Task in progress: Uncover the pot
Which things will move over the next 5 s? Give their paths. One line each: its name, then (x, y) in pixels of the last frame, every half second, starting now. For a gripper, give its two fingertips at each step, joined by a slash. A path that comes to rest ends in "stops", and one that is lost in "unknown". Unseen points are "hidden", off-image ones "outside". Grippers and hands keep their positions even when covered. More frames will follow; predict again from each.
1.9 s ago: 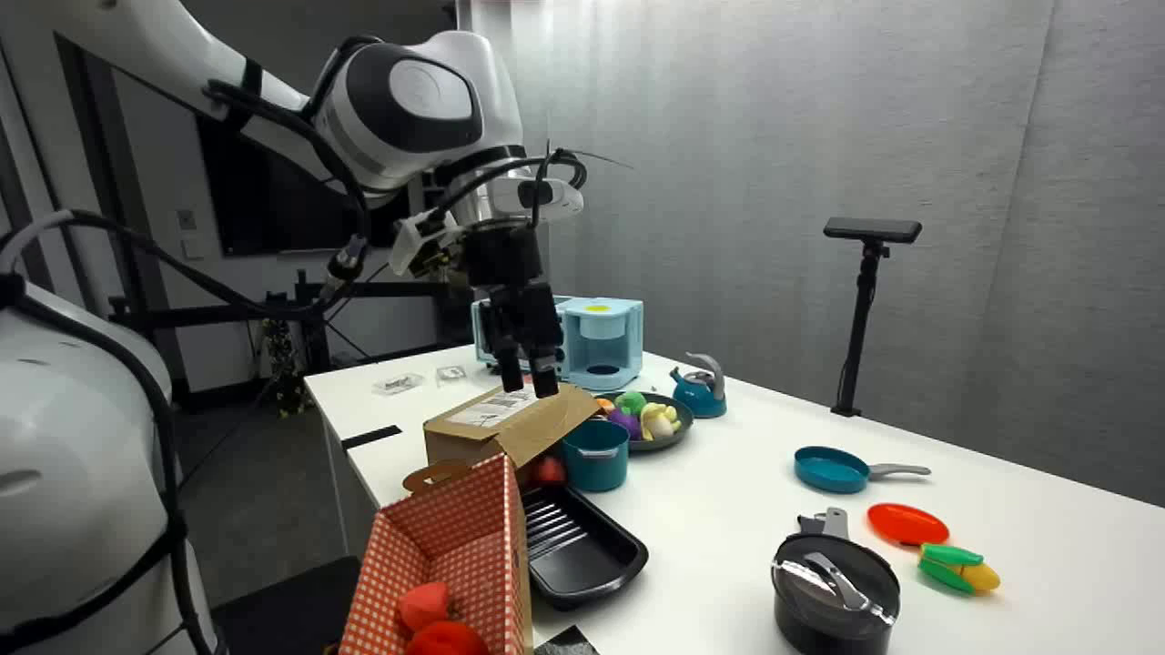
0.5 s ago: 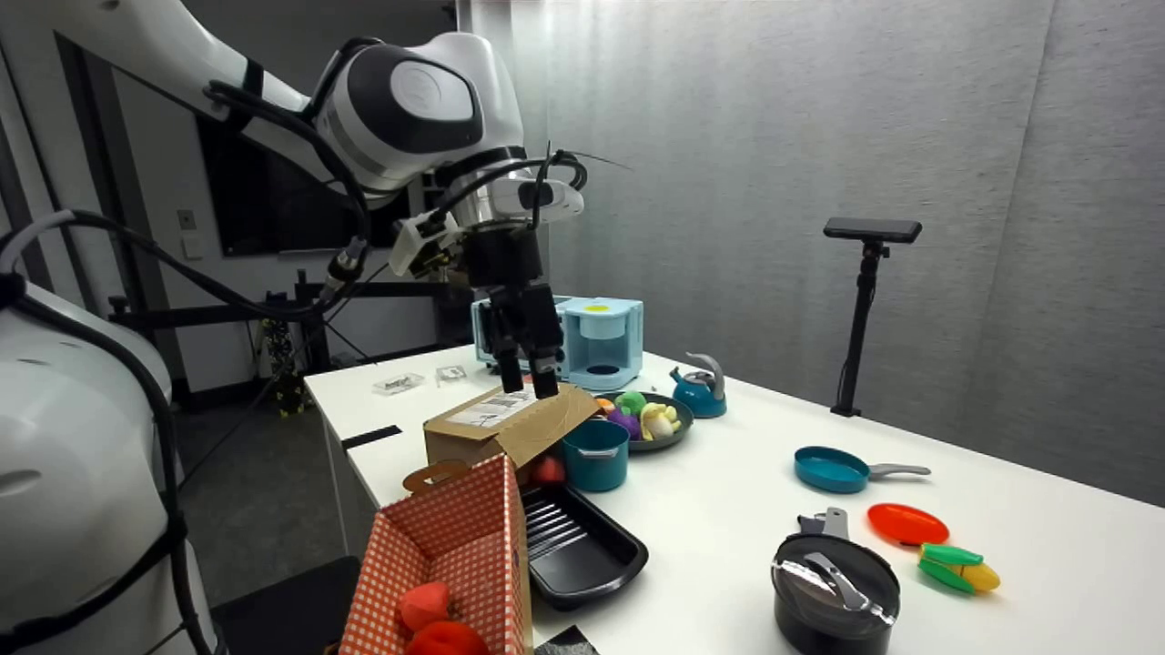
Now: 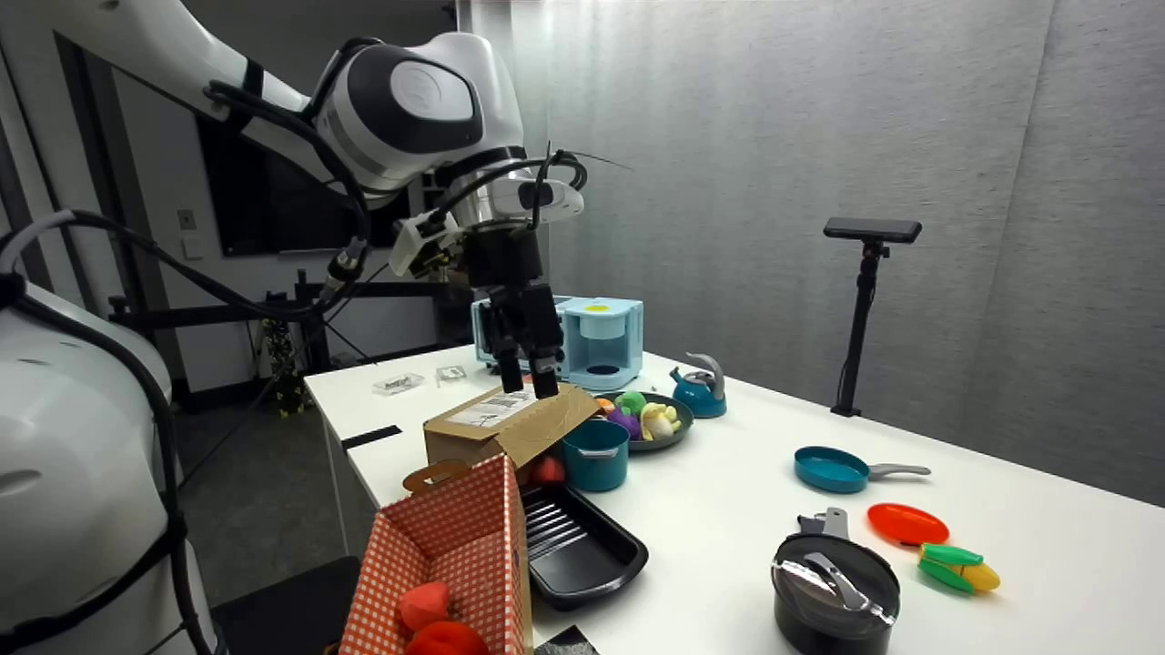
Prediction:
gripper: (547, 394)/(516, 390) (547, 394)/(516, 390) (547, 398)/(516, 394) (563, 414)/(530, 407) (627, 440)/(585, 430) (675, 454)/(630, 440) (724, 471)/(674, 455) (767, 489)/(714, 470) (798, 516)/(742, 493) (822, 530)/(763, 506) (819, 545)/(759, 522)

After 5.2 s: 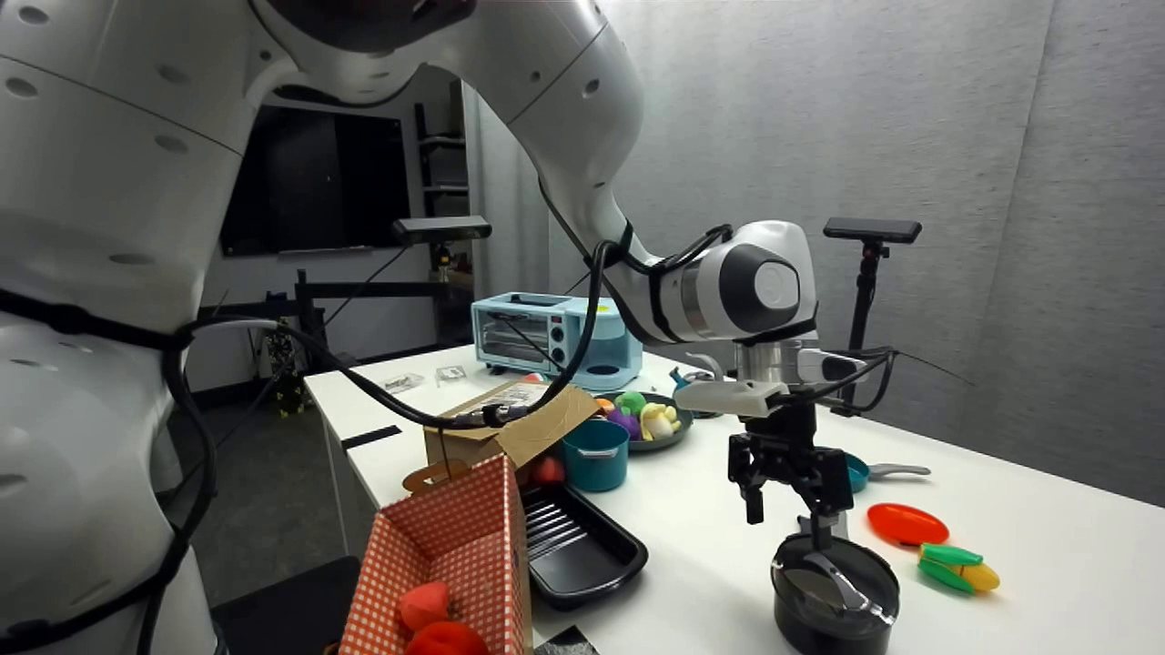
gripper: (818, 549)/(757, 525) (823, 548)/(760, 525) (855, 561)/(785, 534) (847, 590)/(776, 556) (835, 552)/(762, 525) (824, 540)/(751, 516) (820, 560)/(745, 532) (835, 584)/(756, 552) (836, 581)/(757, 551) (831, 580)/(751, 557) (839, 573)/(757, 559)

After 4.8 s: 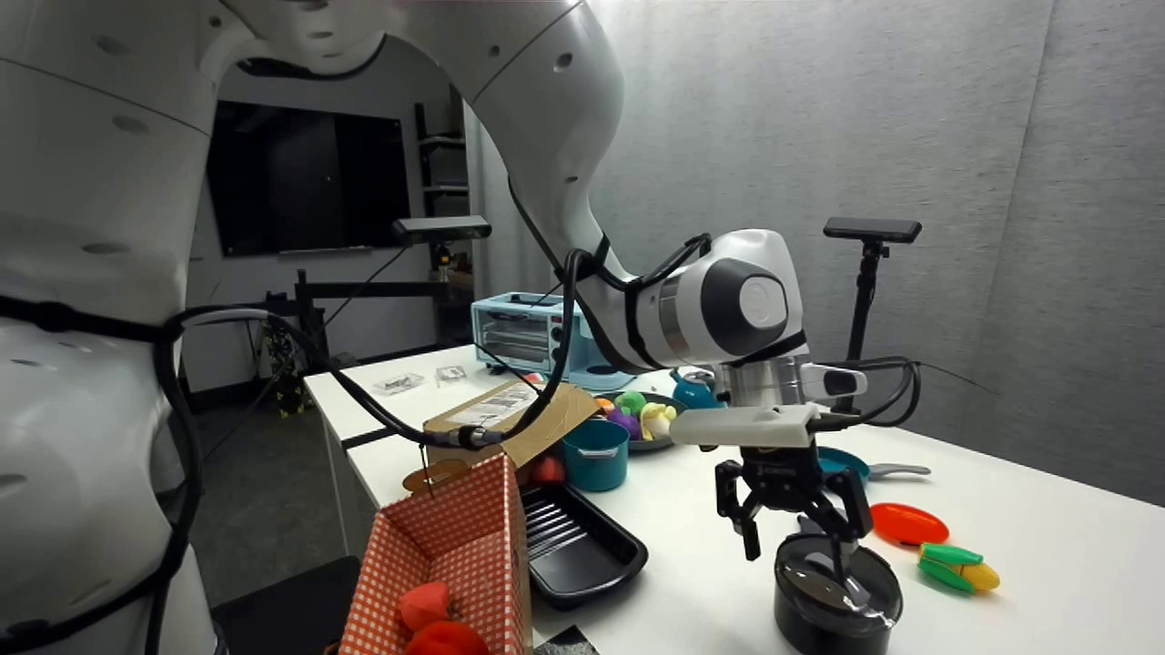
black pot: (836, 599) (837, 596) (837, 595) (837, 595) (842, 596) (859, 600) (873, 602) stops
clear pot lid with gray handle: (839, 579) (840, 576) (841, 575) (841, 575) (845, 577) (861, 583) (875, 589) (880, 593) (882, 594) hidden hidden
gripper: (837, 578)/(755, 560) (837, 562)/(756, 551) (833, 540)/(755, 534) (833, 543)/(754, 538) (847, 561)/(765, 556) (845, 565)/(784, 560) (822, 562)/(812, 561) (816, 558)/(813, 557) (810, 561)/(809, 561) (815, 575)/(814, 575) (817, 586)/(817, 586)

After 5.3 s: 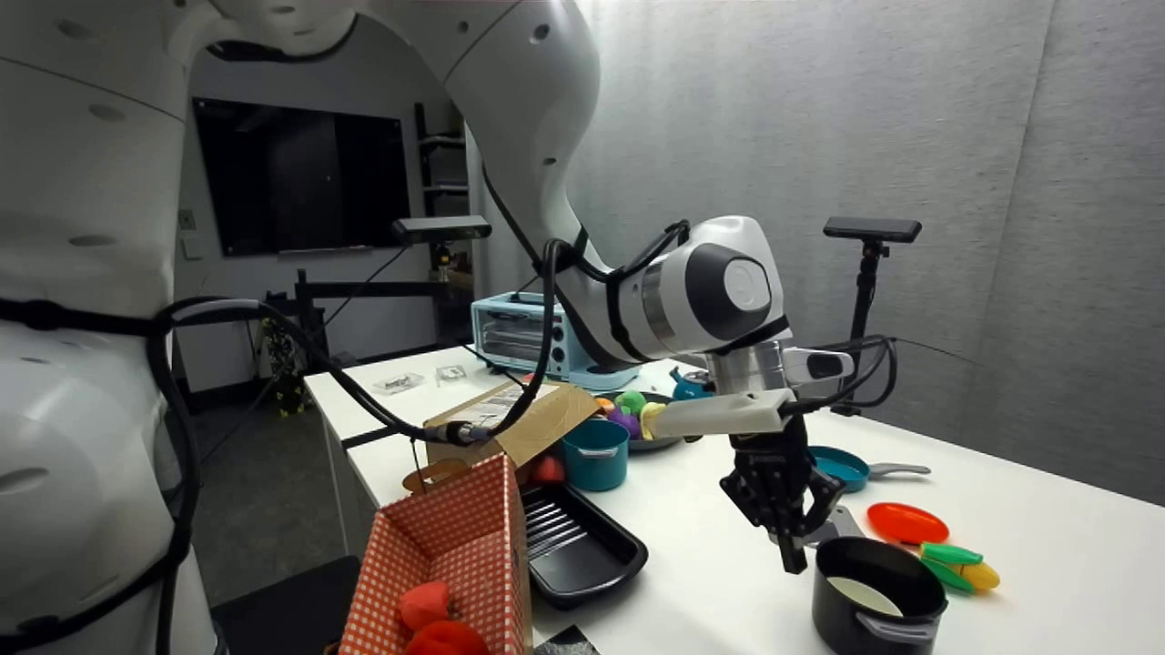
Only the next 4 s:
gripper: (795, 571)/(794, 571) (689, 495)/(688, 495) (534, 472)/(534, 472) (497, 449)/(471, 443) (482, 417)/(409, 406) (476, 391)/(395, 385) stops

